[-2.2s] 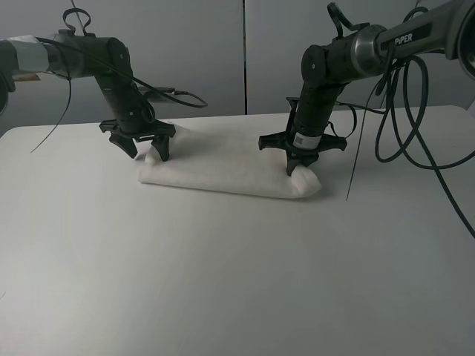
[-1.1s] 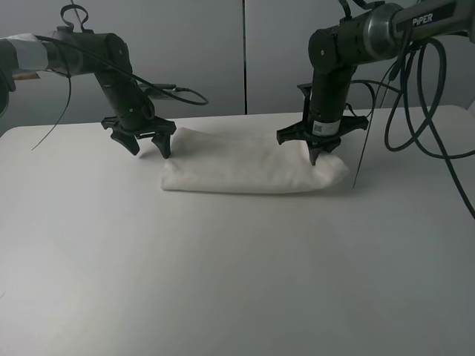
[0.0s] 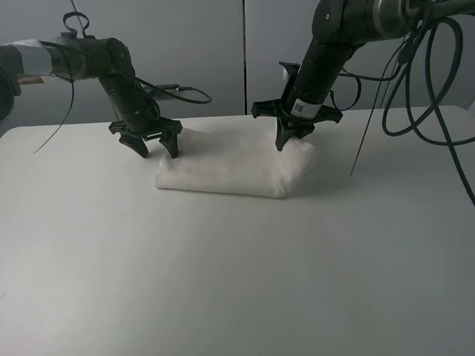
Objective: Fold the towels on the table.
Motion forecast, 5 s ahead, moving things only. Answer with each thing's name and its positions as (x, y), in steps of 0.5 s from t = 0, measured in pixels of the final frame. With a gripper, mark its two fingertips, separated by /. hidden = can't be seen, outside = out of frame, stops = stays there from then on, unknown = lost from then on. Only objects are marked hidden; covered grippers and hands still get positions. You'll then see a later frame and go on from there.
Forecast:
white towel: (233, 162) (221, 159) (214, 157) (208, 155) (205, 154) (203, 153) (197, 149) (203, 150) (202, 150) (197, 149) (186, 147)
left gripper: (145, 157)/(175, 158) (146, 157)/(175, 158) (147, 157)/(176, 158) (145, 151)/(174, 151) (134, 131)/(164, 128) (123, 110)/(153, 104) (115, 95)/(144, 89) (117, 94)/(146, 87) (125, 90)/(153, 80) (127, 58)/(154, 43) (129, 45)/(155, 28)
right gripper: (279, 151)/(285, 146) (251, 141)/(258, 137) (230, 127)/(237, 125) (214, 117)/(221, 115) (213, 115)/(219, 113) (211, 113)/(218, 112) (210, 110)/(216, 108) (224, 122)/(230, 119) (220, 128)/(227, 124) (208, 121)/(215, 119) (199, 111)/(205, 110)

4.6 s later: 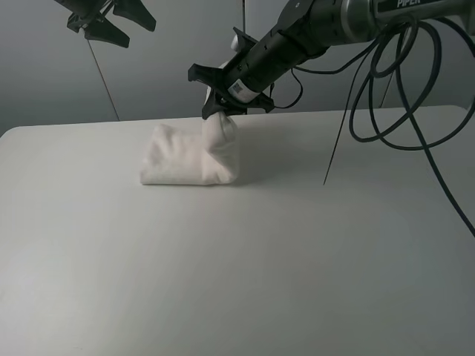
white towel: (195, 149) (183, 146) (191, 146) (210, 142) (228, 144) (214, 140) (205, 144) (201, 146) (200, 148) stops
left gripper: (127, 47)/(154, 30) (129, 44)/(155, 27) (128, 44)/(154, 28) (125, 47)/(152, 32) (126, 47)/(153, 31) (131, 43)/(156, 25) (136, 40)/(160, 19) (136, 38)/(160, 17) (140, 35)/(162, 12) (143, 31)/(165, 7) (142, 31)/(163, 7)
right gripper: (204, 119)/(211, 116) (197, 109)/(204, 108) (215, 116)/(221, 114) (247, 116)/(253, 112) (264, 114)/(268, 110) (233, 99)/(240, 96) (218, 104)/(225, 101) (203, 106)/(215, 106) (187, 111)/(214, 116) (172, 117)/(213, 127) (171, 121)/(219, 126)

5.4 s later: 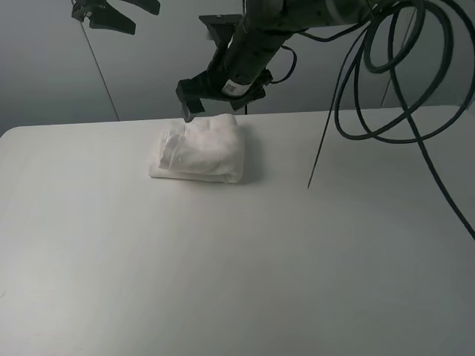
left gripper: (134, 33)/(158, 14) (66, 19)/(102, 17) outside outside outside outside outside outside outside outside outside
right gripper: (187, 122)/(235, 111) (262, 101)/(311, 68) (319, 103)/(382, 64) (369, 111)/(448, 68) outside outside outside outside outside outside outside

